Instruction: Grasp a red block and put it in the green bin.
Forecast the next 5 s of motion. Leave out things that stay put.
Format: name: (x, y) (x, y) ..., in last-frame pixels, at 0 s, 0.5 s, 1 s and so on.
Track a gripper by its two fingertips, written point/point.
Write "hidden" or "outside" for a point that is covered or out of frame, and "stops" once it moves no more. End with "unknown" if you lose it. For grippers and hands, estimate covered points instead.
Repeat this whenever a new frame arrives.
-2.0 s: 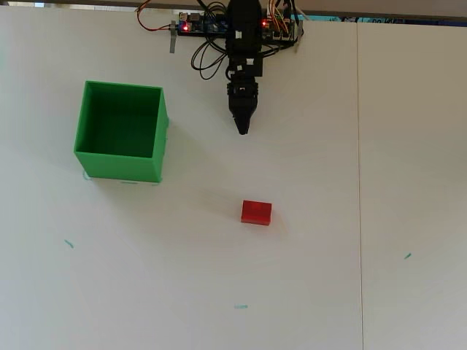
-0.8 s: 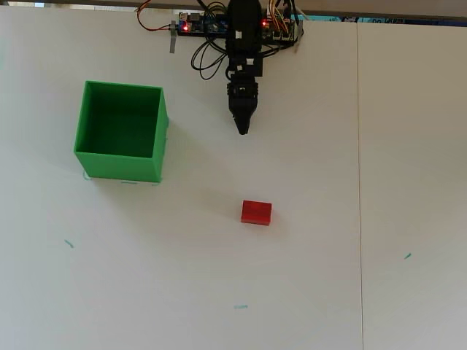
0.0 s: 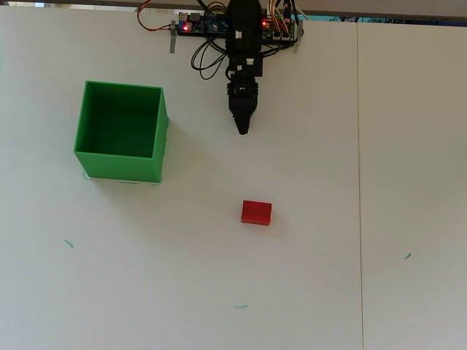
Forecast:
black gripper: (242, 133)/(244, 133) (242, 133)/(244, 133) (238, 135)/(240, 133) (253, 139)/(255, 137) (246, 167)/(248, 166) (232, 189)/(234, 187) (239, 205)/(241, 201) (253, 211)/(256, 203) (256, 214)/(258, 203) (258, 217)/(260, 203) (257, 222)/(259, 203)

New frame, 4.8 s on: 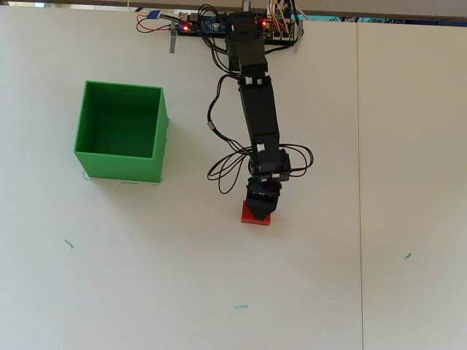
red block: (256, 213) (256, 213) (256, 213) (255, 211) (238, 171) (182, 133) (131, 111) (110, 121) (103, 143) stops
black gripper: (260, 219)/(261, 203) (253, 225)/(257, 203) (257, 228)/(260, 204) (258, 226)/(259, 205) (239, 182)/(243, 165) (180, 143)/(189, 128) (126, 119)/(139, 107) (100, 119)/(120, 107) (102, 124)/(126, 114) (168, 127)/(180, 121) (225, 88)/(234, 91)

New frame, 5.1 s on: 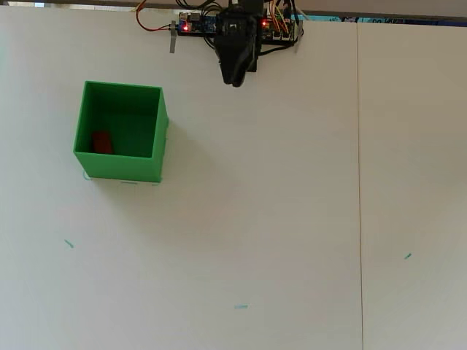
black gripper: (228, 83)/(237, 86) (231, 108)/(241, 101) (231, 124)/(242, 112) (231, 132)/(242, 120) (232, 133)/(241, 126) (232, 133)/(241, 127) (234, 133)/(240, 129) (236, 133)/(240, 132) stops

